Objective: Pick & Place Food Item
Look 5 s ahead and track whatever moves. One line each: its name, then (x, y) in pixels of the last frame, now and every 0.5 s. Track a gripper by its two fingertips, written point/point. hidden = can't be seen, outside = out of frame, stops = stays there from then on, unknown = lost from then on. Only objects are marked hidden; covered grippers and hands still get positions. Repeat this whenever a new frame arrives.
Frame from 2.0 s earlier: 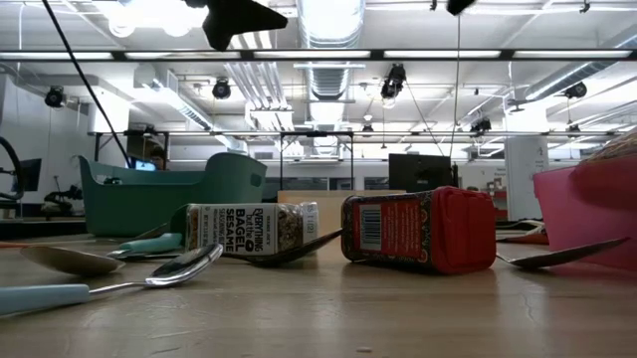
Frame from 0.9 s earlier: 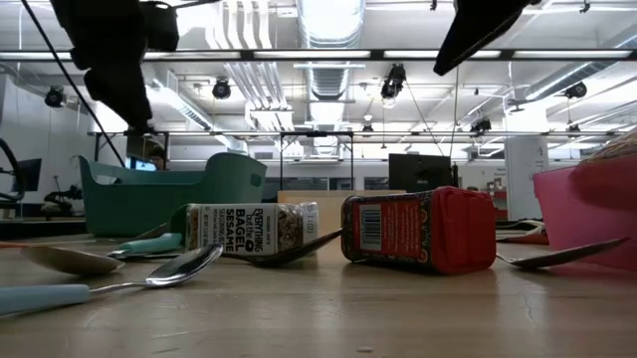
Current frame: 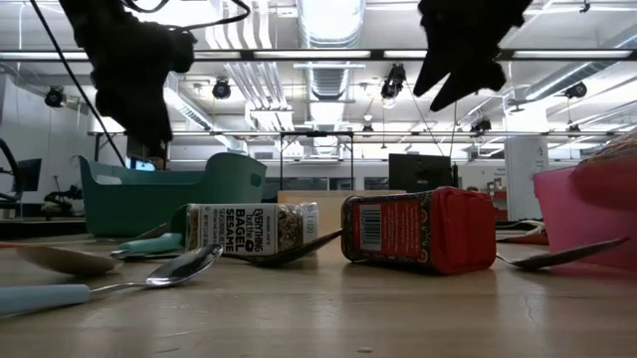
robot's left gripper: (161, 151)/(170, 140) (167, 148)/(175, 138) (167, 148)/(175, 138) (168, 148)/(175, 137) (168, 148)/(176, 137) (168, 148)/(175, 137) (168, 148)/(175, 137) (168, 148)/(175, 138) (171, 147)/(179, 135) (168, 152)/(175, 142) (184, 146)/(190, 133)
robot's right gripper: (415, 97)/(430, 111) (409, 111)/(411, 121) (404, 142)/(417, 155) (383, 142)/(405, 159) (360, 105)/(374, 131) (357, 101)/(375, 133) (357, 100)/(385, 147) (380, 144)/(428, 178) (362, 157)/(410, 190) (368, 232)/(412, 239) (374, 228)/(402, 233)

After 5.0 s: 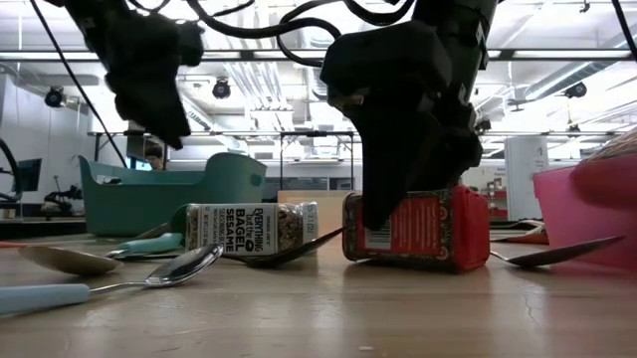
red spice tin: (416, 229) (389, 141) (359, 58) (321, 8) (313, 16) (309, 12) (301, 13) hidden hidden hidden hidden
robot's left gripper: (184, 146)/(190, 133) (237, 99)/(244, 61) (258, 64)/(264, 13) (272, 24)/outside (290, 31)/outside (298, 21)/outside (302, 25)/outside (290, 7)/outside outside outside outside
robot's right gripper: (374, 228)/(402, 233) (388, 191)/(401, 191) (320, 30)/(329, 36) (295, 2)/(311, 2) (291, 8)/(306, 4) (283, 3)/(300, 0) (276, 1)/outside outside outside outside outside

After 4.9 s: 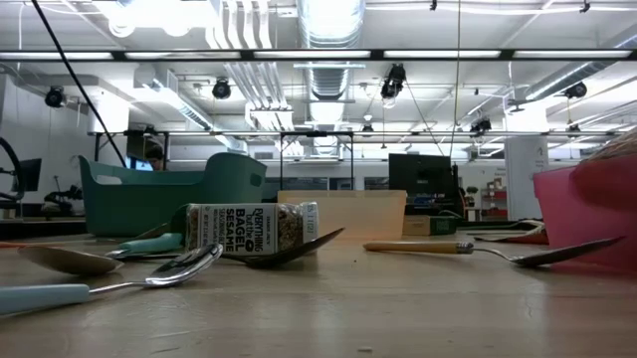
red spice tin: hidden hidden hidden hidden hidden (339, 95) (352, 142) (364, 182) (370, 194) (375, 207) (374, 209)
robot's left gripper: outside outside outside outside (230, 22)/outside (229, 24)/outside (228, 26)/(237, 2) stops
robot's right gripper: outside outside outside outside (318, 2)/(329, 15) (330, 104)/(337, 106) (359, 167)/(357, 166) (358, 166)/(354, 169) (370, 185)/(366, 187) (369, 189)/(365, 191) (368, 189)/(366, 193)

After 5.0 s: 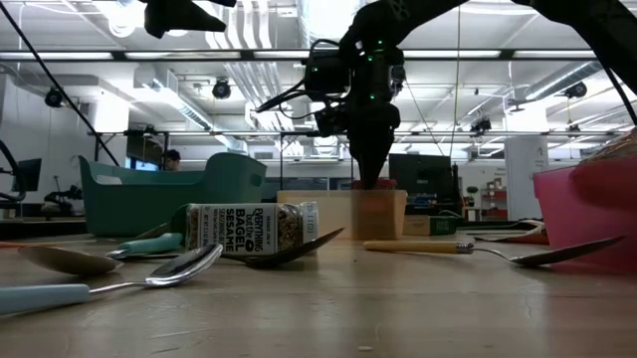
bagel seasoning jar: (252, 230) (252, 230) (252, 230) (252, 230) (252, 230) (252, 230) (250, 230) (250, 230) (252, 230) (261, 221) (277, 194)
robot's left gripper: (227, 28)/(236, 4) (227, 26)/(236, 3) (223, 29)/(231, 6) (217, 40)/(226, 20) (217, 40)/(226, 19) (217, 40)/(226, 20) (218, 41)/(226, 20) (220, 44)/(228, 23) stops
robot's right gripper: (368, 189)/(366, 193) (375, 180)/(373, 185) (349, 111)/(351, 123) (317, 120)/(311, 136) (295, 168)/(298, 176) (289, 227)/(291, 221) (290, 226)/(292, 223) (294, 230)/(295, 227) (298, 234)/(297, 230) (300, 230)/(299, 226) (314, 189)/(312, 187)

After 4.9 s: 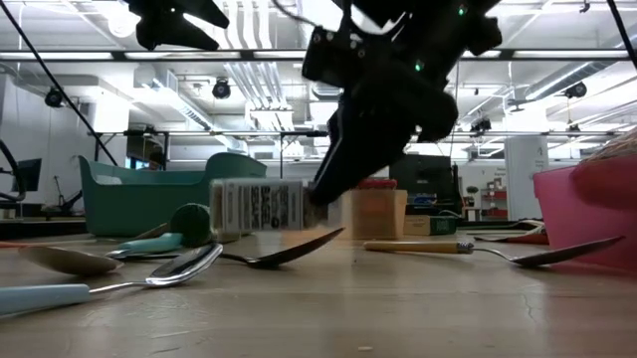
bagel seasoning jar: (276, 205) (285, 150) (291, 41) (294, 15) (297, 11) (294, 1) hidden hidden hidden hidden hidden
robot's left gripper: (220, 47)/(229, 26) (221, 51)/(228, 27) (233, 52)/(246, 18) (249, 27)/outside (270, 24)/outside (281, 22)/outside outside outside outside outside outside
robot's right gripper: (315, 198)/(313, 195) (321, 140)/(319, 139) (321, 42)/(324, 37) (321, 19)/(325, 11) (324, 17)/(327, 8) outside outside outside outside outside outside

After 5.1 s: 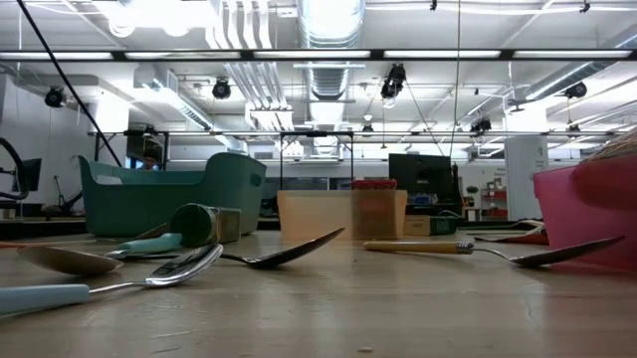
bagel seasoning jar: hidden hidden hidden hidden hidden (304, 19) (314, 58) (317, 114) (330, 169) (334, 182) (339, 195)
robot's right gripper: outside outside outside outside outside (309, 3)/(317, 15) (313, 43)/(320, 50) (316, 100)/(319, 101) (332, 159)/(329, 156) (332, 163)/(328, 165) (343, 182)/(338, 185)

